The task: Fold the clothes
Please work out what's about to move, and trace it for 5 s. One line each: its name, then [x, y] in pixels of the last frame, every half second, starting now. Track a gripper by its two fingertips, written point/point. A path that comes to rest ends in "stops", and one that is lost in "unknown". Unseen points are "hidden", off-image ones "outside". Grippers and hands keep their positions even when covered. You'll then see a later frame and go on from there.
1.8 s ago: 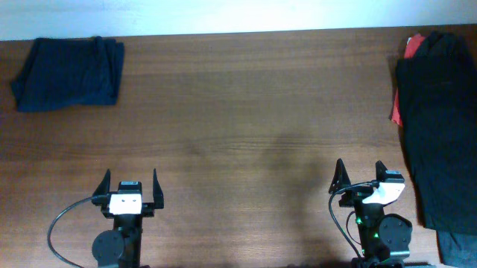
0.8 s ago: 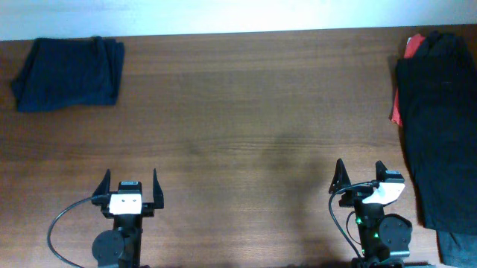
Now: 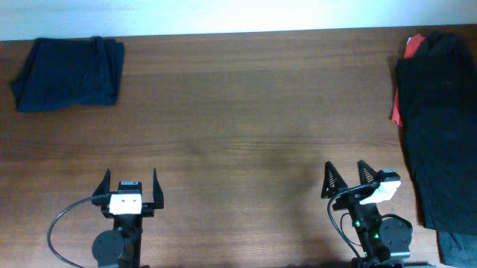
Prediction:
black shorts: [443, 144] [443, 144] [443, 144] [443, 144] [443, 144] [443, 144] [445, 144] [447, 144] [401, 132] [293, 139] [265, 142]
robot's right gripper: [328, 164]/[357, 162] [343, 151]/[379, 143] [391, 42]/[439, 48] [397, 77]/[434, 69] [395, 83]/[426, 75] [398, 91]/[418, 86] [405, 91]/[405, 91] [426, 77]/[427, 77] [395, 49]/[395, 49] [207, 106]/[218, 98] [291, 90]/[329, 86]

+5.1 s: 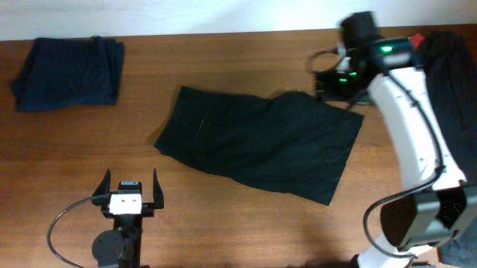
black shorts: [265, 142] [265, 142] [265, 142] [263, 135] [262, 131] [262, 131] [262, 131] [262, 131] [255, 130] [213, 128] [234, 126]
robot's left gripper: [107, 171]/[150, 169] [107, 171]/[150, 169] [107, 171]/[150, 169] [107, 171]/[150, 169] [106, 171]/[150, 169] [113, 154]/[161, 163] [118, 67]/[158, 78] [157, 118]/[180, 115] [187, 129]/[187, 129] [118, 118]/[118, 118] [199, 90]/[199, 90]
robot's right gripper: [324, 97]/[363, 100] [338, 142]/[366, 155] [333, 151]/[349, 159] [342, 129]/[343, 130] [373, 69]/[409, 82] [412, 73]/[450, 89] stops

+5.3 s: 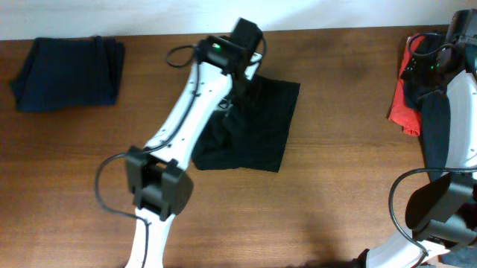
black shorts: [246, 125] [236, 121] [200, 119] [171, 117] [184, 117] [200, 115] [203, 115] [203, 115] [183, 103] [132, 74] [94, 52]
robot's left gripper: [245, 99]/[245, 99] [191, 88]/[192, 88] [113, 73]/[114, 73] [114, 87]/[114, 87] [163, 82]/[163, 82] [206, 97]/[214, 97] [178, 99]/[197, 97] [148, 116]/[171, 107] [156, 96]/[156, 96] [90, 51]/[90, 51] [66, 31]/[66, 31]

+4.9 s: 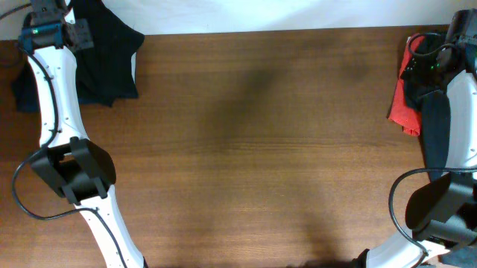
black shorts: [95, 52] [86, 61] [79, 70] [77, 72] stops
robot's left gripper: [68, 32]/[68, 32] [48, 49]/[48, 49] [15, 60]/[53, 49] [62, 95]/[68, 93] [64, 104]/[77, 96] [126, 122]/[164, 108] [184, 109]/[221, 117] [170, 132]/[204, 149] [130, 160]/[172, 169] [118, 167]/[161, 171] [118, 167]/[161, 171]

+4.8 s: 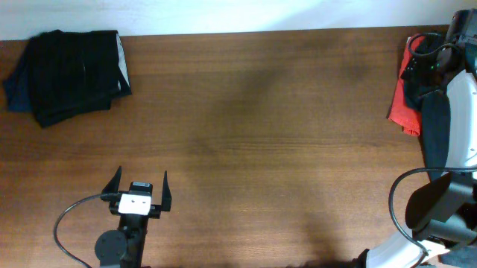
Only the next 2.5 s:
robot's right gripper: [413, 73]/[451, 90] [419, 68]/[459, 85] [414, 66]/[467, 82] [350, 153]/[390, 153] [344, 155]/[380, 155] [340, 161]/[376, 162]

